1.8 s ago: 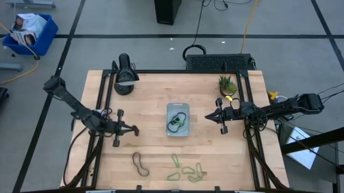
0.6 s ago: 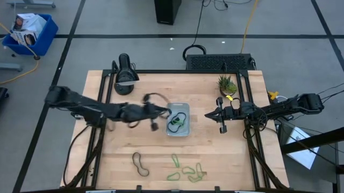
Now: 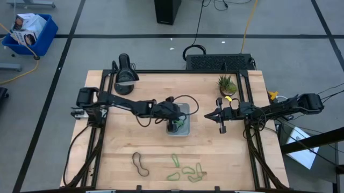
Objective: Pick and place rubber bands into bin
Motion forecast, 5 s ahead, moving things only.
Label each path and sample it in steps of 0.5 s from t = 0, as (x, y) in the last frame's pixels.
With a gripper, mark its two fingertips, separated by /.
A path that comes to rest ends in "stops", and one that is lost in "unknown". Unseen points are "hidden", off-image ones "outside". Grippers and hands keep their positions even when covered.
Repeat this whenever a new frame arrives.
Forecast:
robot's left gripper: (182, 115)/(182, 115) (188, 118)/(188, 118) (181, 115)/(181, 115) (178, 114)/(178, 118) (177, 111)/(177, 121) (154, 127)/(154, 127) (140, 123)/(140, 123) (136, 126)/(136, 126) stops
robot's right gripper: (204, 115)/(204, 115) (204, 115)/(204, 115) (204, 115)/(204, 115) (204, 115)/(204, 115) (204, 115)/(204, 115) (204, 116)/(204, 115) (204, 116)/(204, 116) (204, 116)/(204, 116) (204, 116)/(204, 116) (194, 131)/(194, 130) (195, 161)/(193, 152)

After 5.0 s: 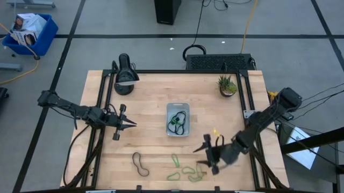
green rubber band: (188, 170) (188, 170) (188, 170) (188, 170) (188, 165) (191, 147) (203, 129) (207, 124) (197, 125) (186, 126) (181, 127)
robot's right gripper: (195, 161)/(193, 152) (189, 170)/(187, 160) (189, 174)/(187, 164) (188, 171)/(187, 167) (185, 164)/(185, 164) (187, 144)/(187, 144) (204, 126)/(204, 126) (207, 121)/(207, 121) (192, 120)/(192, 120) (177, 122)/(177, 122) (176, 125)/(177, 120)

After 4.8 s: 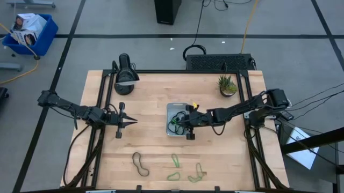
black rubber band: (140, 165) (140, 165) (140, 165) (140, 165) (140, 165) (140, 165) (140, 165) (140, 165) (140, 165) (141, 166) (140, 151)
robot's left gripper: (137, 121)/(137, 122) (137, 121)/(137, 122) (137, 121)/(137, 122) (137, 121)/(137, 123) (137, 121)/(137, 123) (134, 130)/(134, 131) (139, 151)/(138, 153) (138, 157)/(134, 167) (139, 160)/(134, 171) (136, 165)/(136, 166) (139, 155)/(139, 155)
robot's right gripper: (177, 124)/(177, 122) (176, 126)/(176, 118) (186, 122)/(186, 119) (202, 114)/(202, 114) (208, 113)/(208, 113) stops

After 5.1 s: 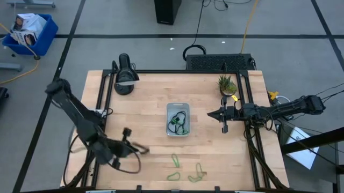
black rubber band: (140, 148) (135, 135) (133, 124) (141, 118) (157, 117) (173, 116) (179, 118) (178, 120) stops
robot's left gripper: (138, 150)/(138, 150) (131, 132)/(131, 132) (132, 128)/(132, 128) (136, 121)/(136, 121) (160, 120)/(160, 120) (180, 118)/(180, 118) (174, 118)/(174, 118) (176, 115)/(175, 122) (165, 110)/(164, 115) (146, 112)/(146, 112) (143, 114)/(143, 115)

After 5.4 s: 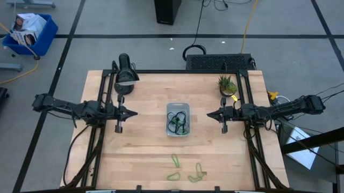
green rubber band: (195, 179) (195, 179) (195, 179) (195, 179) (195, 180) (195, 181) (196, 182) (195, 182) (186, 167) (192, 142) (196, 131)
robot's right gripper: (207, 114)/(207, 114) (207, 115)/(207, 115) (196, 133)/(196, 130) (197, 165)/(193, 156) (197, 183)/(192, 175) (196, 184)/(192, 177) (197, 185)/(194, 179) (195, 184)/(195, 183) (185, 166)/(185, 166) (191, 138)/(191, 138) (204, 124)/(204, 124)

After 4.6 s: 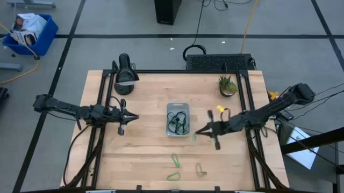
green rubber band: (194, 137) (197, 130) (199, 123) (190, 121) (177, 122) stops
robot's right gripper: (195, 133)/(195, 133) (206, 123)/(206, 123) (204, 118)/(204, 118) (186, 118)/(186, 118) (177, 120)/(177, 120) (177, 122)/(177, 119) (178, 124)/(179, 117) (175, 121)/(175, 114) (191, 151)/(188, 144) (191, 139)/(191, 138) (208, 118)/(208, 118)

